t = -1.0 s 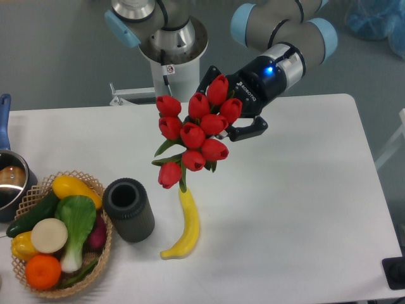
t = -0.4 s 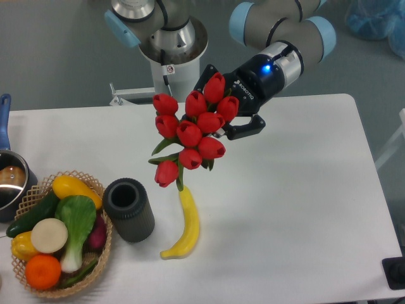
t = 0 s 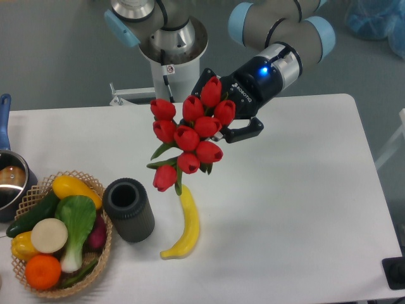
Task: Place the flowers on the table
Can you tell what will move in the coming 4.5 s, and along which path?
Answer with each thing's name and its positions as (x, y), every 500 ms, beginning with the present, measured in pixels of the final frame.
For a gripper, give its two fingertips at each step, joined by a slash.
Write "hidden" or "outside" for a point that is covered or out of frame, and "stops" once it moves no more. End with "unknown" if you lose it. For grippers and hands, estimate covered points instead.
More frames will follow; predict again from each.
red tulip bouquet: (190, 134) (195, 155) (202, 176) (220, 183) (237, 189) (252, 191) (263, 193) (262, 195) (254, 195) (251, 193)
gripper: (199, 143)/(182, 123) (206, 162)/(188, 145) (214, 181)/(198, 167) (231, 188)/(216, 177) (248, 191)/(234, 181) (261, 190)/(247, 182) (274, 188)/(260, 180) (273, 190)/(259, 182) (277, 194)/(259, 184) (305, 185)/(273, 168)

